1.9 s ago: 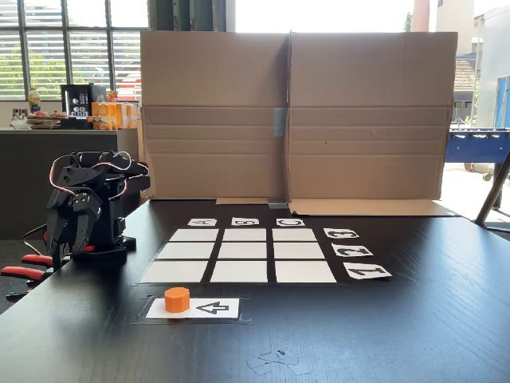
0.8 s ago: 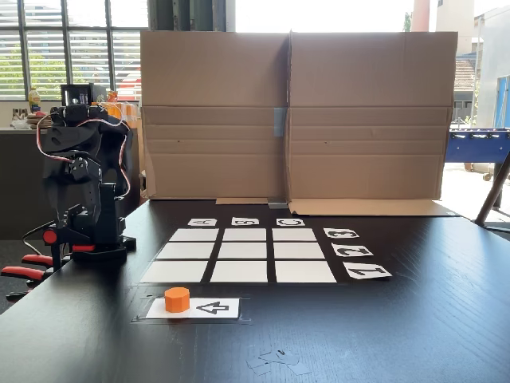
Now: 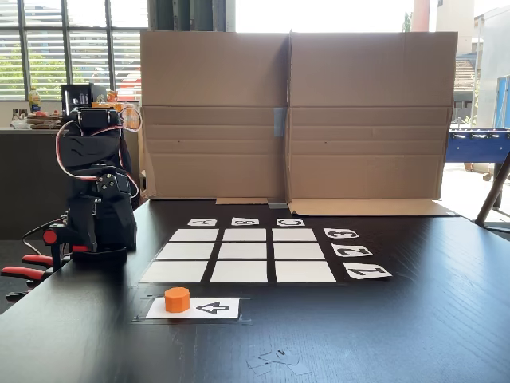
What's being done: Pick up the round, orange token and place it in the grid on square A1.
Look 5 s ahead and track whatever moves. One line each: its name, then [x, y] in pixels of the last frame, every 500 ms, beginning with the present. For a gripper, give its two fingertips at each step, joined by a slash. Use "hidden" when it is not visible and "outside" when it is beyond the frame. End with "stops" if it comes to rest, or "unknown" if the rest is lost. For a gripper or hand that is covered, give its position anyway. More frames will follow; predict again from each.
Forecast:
orange token: [177, 300] [177, 300] [177, 300] [177, 300] [177, 300] [177, 300] [177, 300] [176, 300] [175, 284] [160, 238] [154, 207]
black robot gripper: [93, 251]/[131, 241] [125, 266]/[165, 257] [151, 284]/[192, 276] [154, 293]/[197, 284] [157, 303]/[200, 293] [159, 307]/[202, 298] [161, 309]/[202, 301] [162, 309]/[192, 305] [161, 293]/[190, 289] [147, 248]/[176, 243] [141, 216]/[170, 211]

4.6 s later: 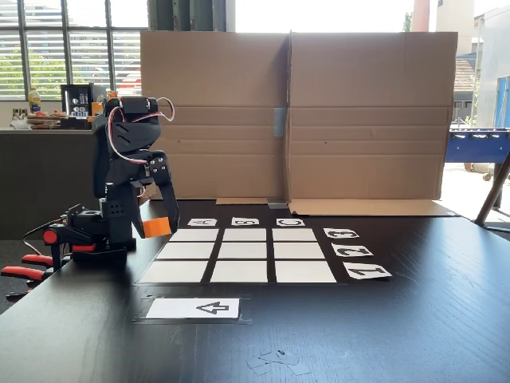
orange token: [156, 227] [154, 201] [154, 210] [156, 227] [159, 242] [162, 250] [165, 257] [167, 264] [170, 264] stops
black robot gripper: [143, 238]/[173, 233] [141, 211]/[170, 206] [142, 219]/[169, 214] [144, 235]/[169, 231] [148, 250]/[171, 246] [151, 258]/[174, 254] [154, 265]/[177, 260] [156, 272]/[178, 267] [159, 272]/[181, 267] [159, 273]/[184, 266] [158, 275]/[194, 263]

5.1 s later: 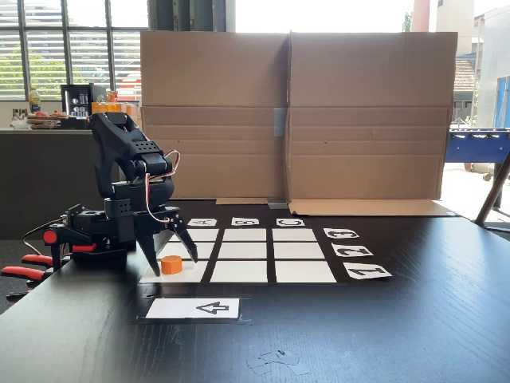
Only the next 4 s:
black robot gripper: [158, 276]/[196, 262] [156, 269]/[201, 252] [131, 221]/[181, 203] [107, 234]/[147, 219] [82, 248]/[112, 236] [57, 261]/[78, 252] [57, 262]/[72, 257] [58, 264]/[66, 262] [58, 265]/[62, 265]

